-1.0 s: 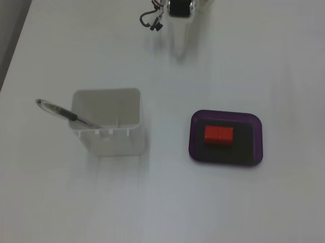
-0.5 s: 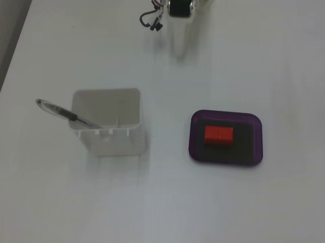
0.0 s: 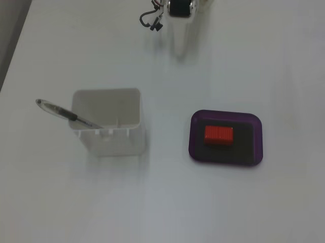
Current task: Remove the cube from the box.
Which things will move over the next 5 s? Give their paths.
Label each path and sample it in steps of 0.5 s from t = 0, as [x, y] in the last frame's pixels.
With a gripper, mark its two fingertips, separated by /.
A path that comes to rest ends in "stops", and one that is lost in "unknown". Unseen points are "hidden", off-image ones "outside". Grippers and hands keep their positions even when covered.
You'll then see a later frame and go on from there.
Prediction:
red block: [219, 136] [219, 136] [219, 136] [219, 136] [219, 136] [219, 136] [220, 134] [235, 91] [216, 77] [204, 85] [194, 95]
gripper: [179, 49]/[179, 50] [178, 47]/[178, 48] [187, 44]/[187, 44] [239, 90]/[241, 101] [225, 125]/[225, 137] [212, 127]/[210, 140] [211, 128]/[211, 131] [226, 97]/[226, 101] [205, 75]/[205, 78] [200, 87]/[201, 90] [188, 89]/[189, 96]

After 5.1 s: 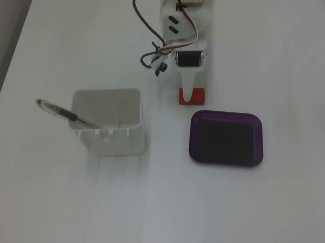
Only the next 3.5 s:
gripper: [187, 86]/[187, 95] [188, 60]/[190, 65] [178, 44]/[178, 45] [177, 53]/[176, 56] [178, 52]/[177, 54] [167, 48]/[165, 49] [183, 50]/[182, 52] [184, 50]/[183, 52]

